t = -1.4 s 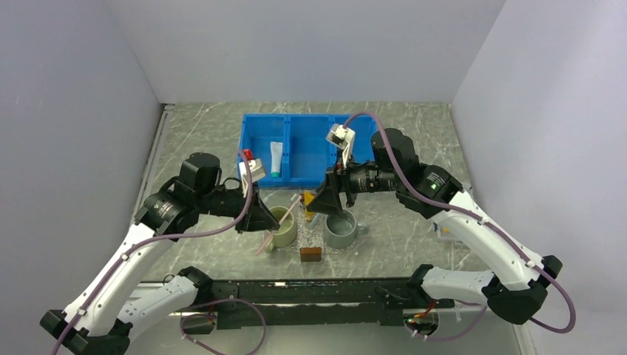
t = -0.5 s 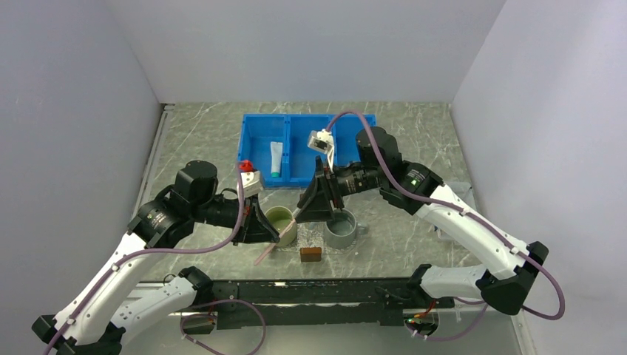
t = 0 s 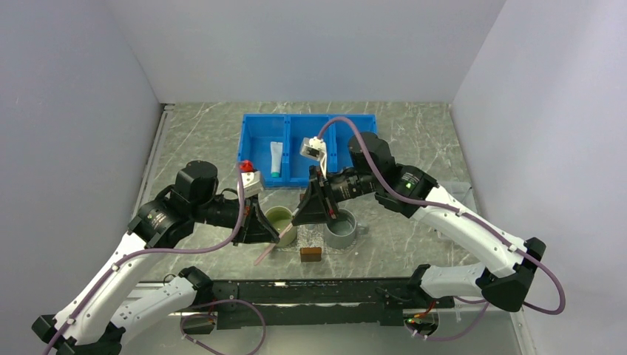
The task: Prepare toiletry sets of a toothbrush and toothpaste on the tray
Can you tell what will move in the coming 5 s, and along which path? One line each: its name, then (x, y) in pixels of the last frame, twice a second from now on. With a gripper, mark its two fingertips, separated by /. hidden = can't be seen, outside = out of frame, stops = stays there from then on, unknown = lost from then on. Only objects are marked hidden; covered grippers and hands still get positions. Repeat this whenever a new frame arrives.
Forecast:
pink toothbrush: (278, 237) (290, 232) (301, 227) (310, 224) (311, 223) (310, 229) stops
robot's left gripper: (279, 239)/(279, 239) (277, 226)/(280, 241) (260, 206)/(273, 227) (242, 208)/(263, 228) (234, 204)/(257, 222) stops
robot's right gripper: (292, 221)/(293, 217) (295, 216)/(296, 215) (306, 212)/(306, 210) (311, 213)/(311, 212) (311, 211)/(311, 210) (309, 218)/(310, 217) (306, 223)/(307, 222) (304, 223)/(305, 222) (304, 222)/(306, 220) (305, 217)/(307, 214) (306, 213)/(308, 211)

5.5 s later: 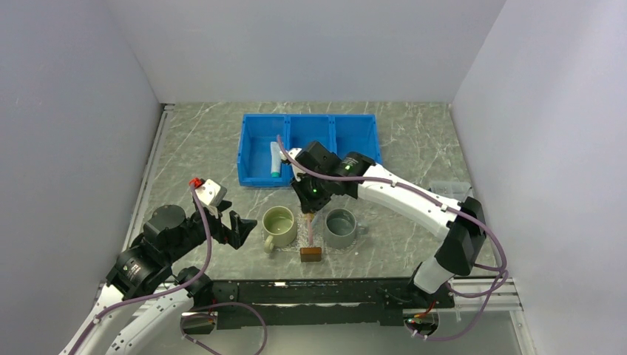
pink toothbrush: (311, 226) (311, 226) (311, 226) (314, 241) (338, 252) (353, 260) (353, 260) (353, 260) (353, 260) (353, 260) (351, 266)
robot's right gripper: (305, 210)/(306, 209) (304, 212)/(306, 211) (304, 212)/(307, 210) (303, 213)/(308, 209) (303, 211)/(310, 207) (328, 224)/(337, 216) (343, 252)/(356, 242) (343, 261)/(359, 252) (339, 258)/(356, 250) (335, 260)/(351, 252) (334, 265)/(347, 259)

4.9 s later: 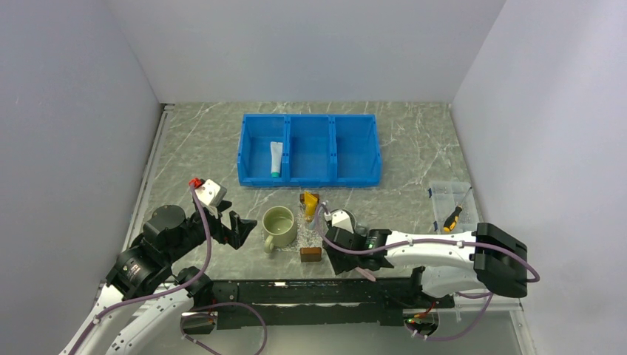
pink toothbrush: (352, 265) (347, 274) (344, 278) (351, 284) (343, 284) (324, 280) (305, 276) (297, 274) (296, 273) (295, 270) (291, 238)
robot's left gripper: (232, 203)/(256, 220) (232, 203)/(256, 220) (232, 203)/(256, 220) (232, 204)/(256, 221) (252, 213)/(269, 235) (269, 231)/(271, 261) (271, 248)/(266, 275) (270, 254)/(265, 273) (269, 259)/(268, 263) (272, 254)/(271, 256) (274, 225)/(274, 226)
robot's right gripper: (334, 265)/(347, 258) (336, 268)/(342, 265) (338, 270)/(339, 270) (346, 273)/(346, 273) (343, 276)/(343, 276) (317, 279)/(317, 279) (295, 278)/(295, 277) (287, 270)/(288, 270) (287, 273)/(287, 272) (290, 271)/(295, 254) (320, 237)/(333, 221)

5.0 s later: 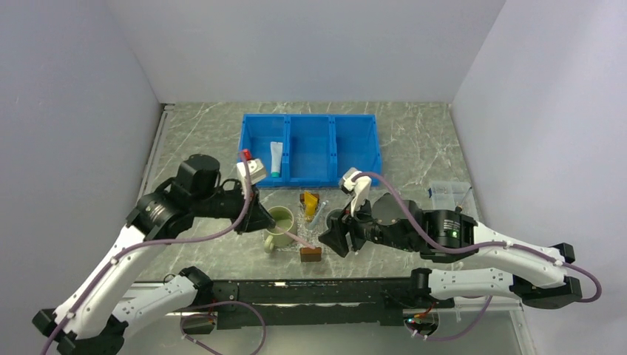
pink toothbrush: (291, 235) (289, 218) (297, 221) (304, 225) (309, 228) stops
robot's left gripper: (274, 222)/(275, 224) (280, 205)/(281, 207) (296, 207)/(297, 209) (304, 213)/(305, 214) (310, 220)/(311, 221) stops
robot's right gripper: (320, 236)/(334, 221) (324, 239)/(339, 224) (336, 241)/(351, 227) (339, 243)/(354, 230) stops

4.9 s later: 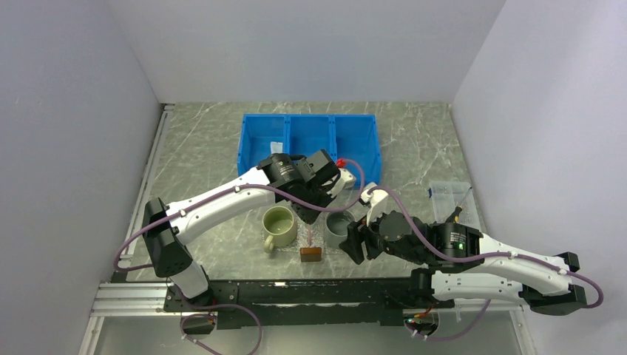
robot's left gripper: (312, 220)/(313, 222) (314, 221)/(315, 222) (311, 221)/(313, 222) (310, 221)/(312, 223) (310, 221)/(312, 222) (308, 218)/(311, 221) (307, 215)/(310, 219) (307, 212)/(310, 217) (307, 210)/(311, 215) stops

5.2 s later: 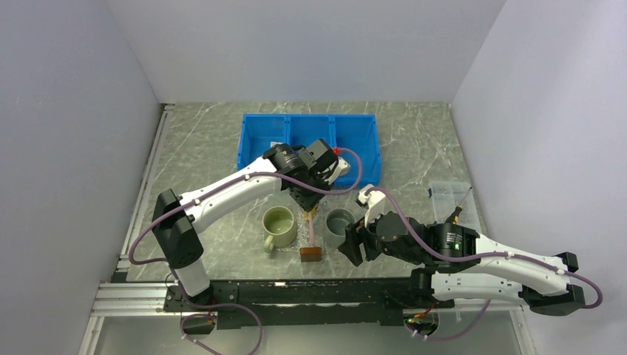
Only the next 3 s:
robot's left gripper: (305, 203)/(311, 210) (304, 198)/(311, 206) (295, 182)/(306, 193) (267, 175)/(287, 192) (240, 178)/(269, 197) (215, 185)/(247, 199) (203, 189)/(236, 200)
robot's right gripper: (340, 246)/(356, 233) (339, 246)/(356, 233) (338, 240)/(357, 226) (339, 222)/(364, 208) (353, 196)/(384, 188) (372, 171)/(404, 172) (386, 164)/(418, 170)

